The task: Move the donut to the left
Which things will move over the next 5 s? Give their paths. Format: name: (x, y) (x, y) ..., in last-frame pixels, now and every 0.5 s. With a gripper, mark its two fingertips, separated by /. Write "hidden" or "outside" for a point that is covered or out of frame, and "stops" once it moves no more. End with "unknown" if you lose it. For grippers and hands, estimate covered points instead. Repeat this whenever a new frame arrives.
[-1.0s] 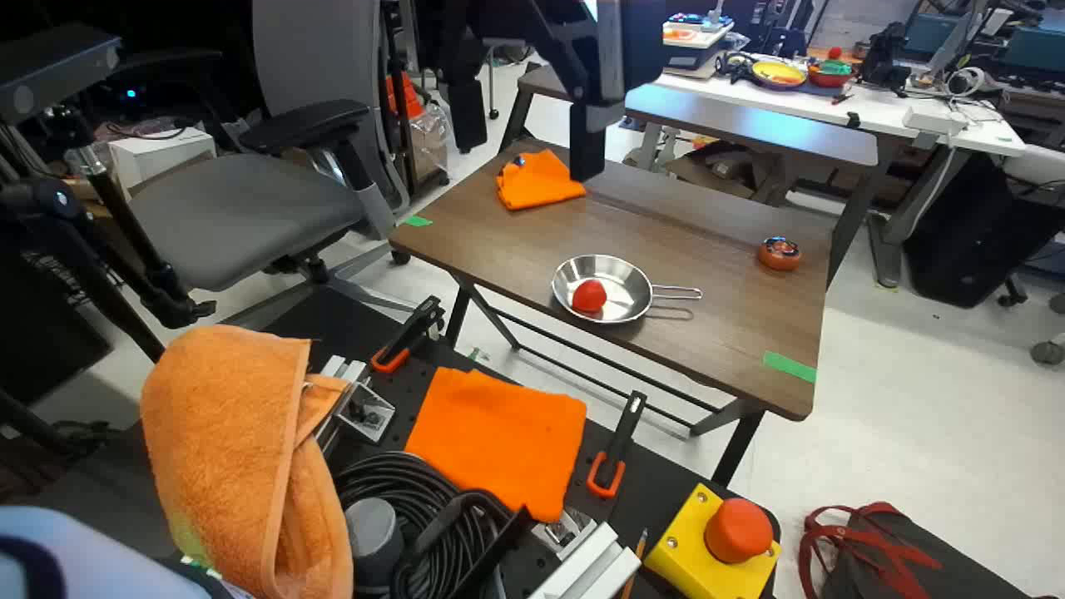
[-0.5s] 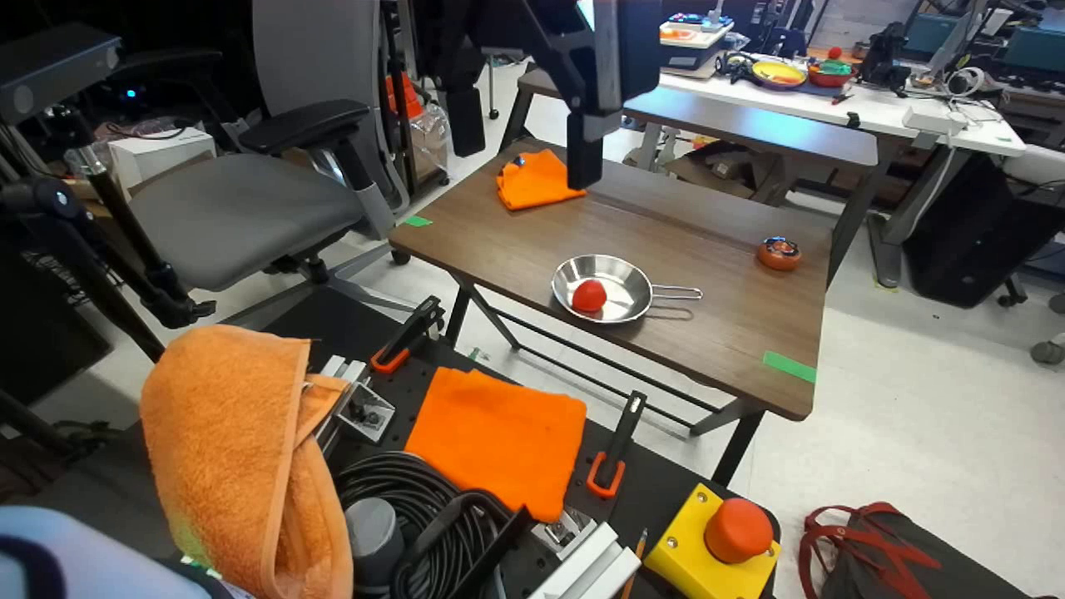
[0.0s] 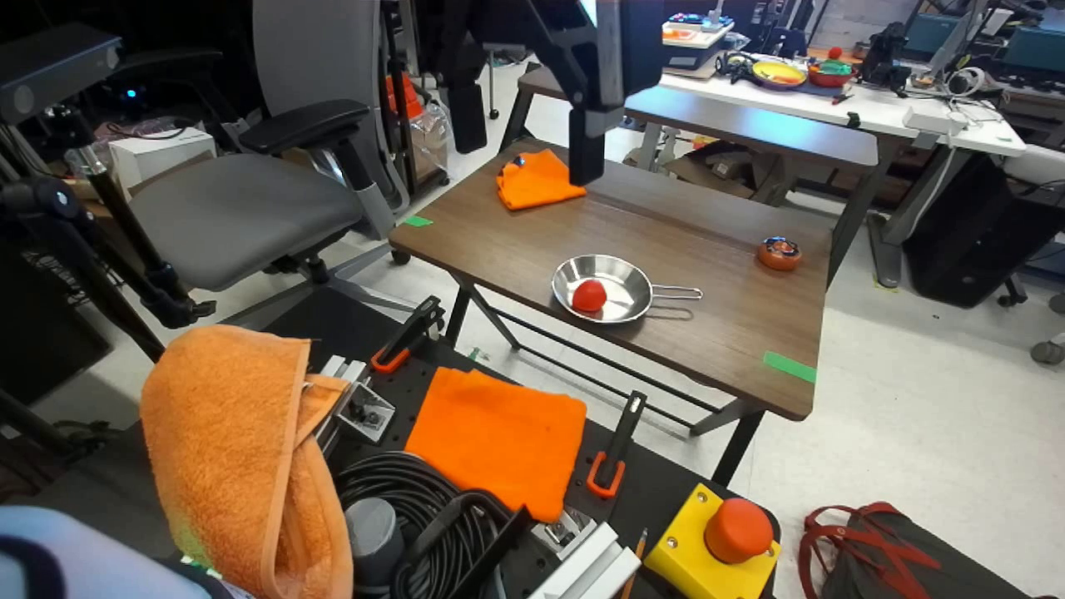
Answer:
gripper: (580, 181)/(475, 152) (736, 80)/(618, 54) (902, 91)/(780, 64) (902, 141)/(814, 108) (879, 182)/(813, 148) (818, 214)/(776, 180) (785, 243)/(756, 210) (783, 269)/(762, 236) (795, 272)/(776, 244) (793, 288)/(775, 263) (794, 264)/(780, 245)

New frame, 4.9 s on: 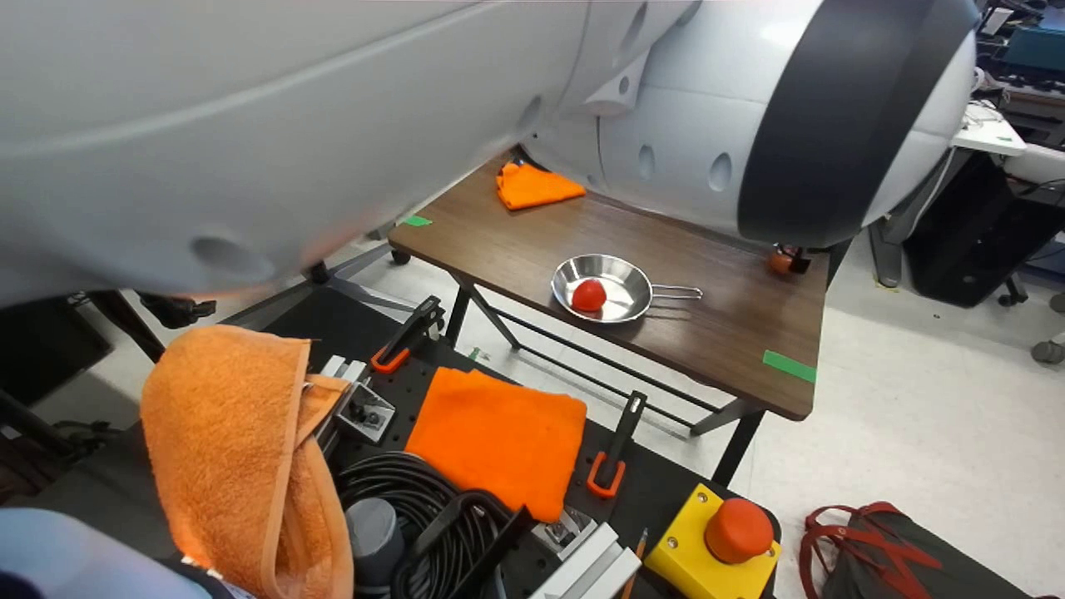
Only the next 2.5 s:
small orange-brown donut: (789, 260) (770, 211) (730, 228) (680, 213) (666, 215) (666, 215)
gripper: (793, 270)/(779, 251) (775, 224)/(759, 206) (736, 241)/(721, 224) (683, 223)/(668, 207) (673, 225)/(654, 210) (671, 216)/(640, 196)

